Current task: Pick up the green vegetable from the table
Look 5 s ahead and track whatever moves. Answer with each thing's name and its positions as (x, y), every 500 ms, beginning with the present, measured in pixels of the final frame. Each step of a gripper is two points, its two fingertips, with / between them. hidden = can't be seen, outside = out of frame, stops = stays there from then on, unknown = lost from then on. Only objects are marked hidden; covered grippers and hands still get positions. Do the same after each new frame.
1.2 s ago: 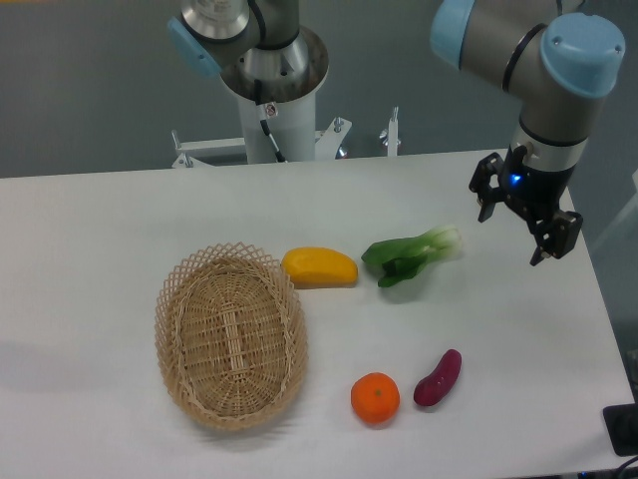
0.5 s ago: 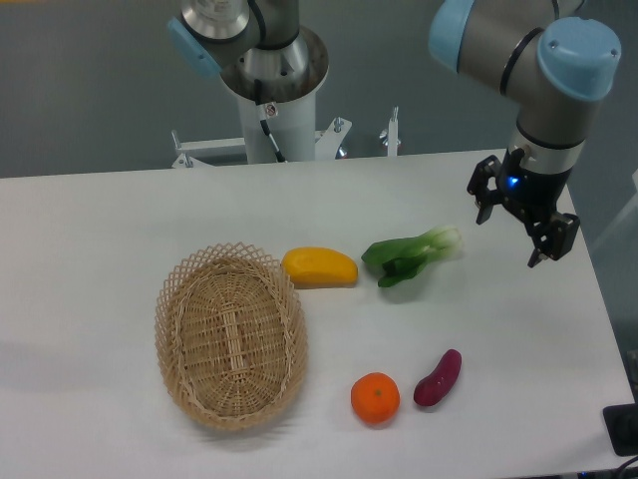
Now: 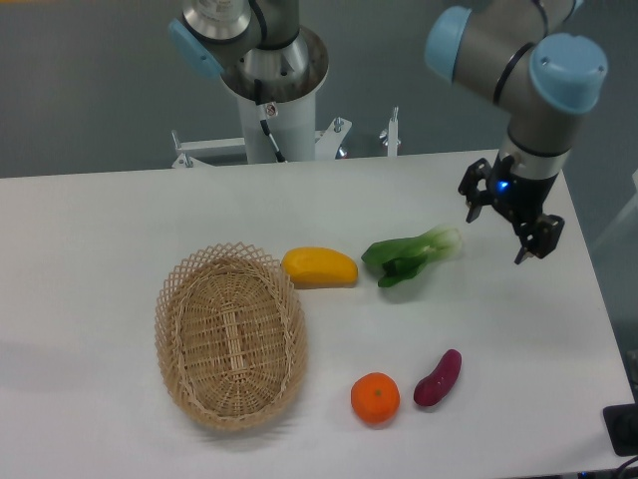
green bok choy: (410, 255) (410, 255) (410, 255) (410, 255) (410, 255) (412, 258) (418, 260) (416, 273) (408, 293) (396, 311) (370, 322)
gripper: (520, 256)/(475, 219) (485, 266)/(446, 232) (464, 260)/(433, 223) (447, 257)/(417, 221) (445, 262)/(412, 229) (436, 267)/(409, 239) (432, 262)/(420, 249) (455, 266)/(441, 252) (452, 286)/(433, 275) (412, 317)/(389, 306) (380, 327)/(356, 317)

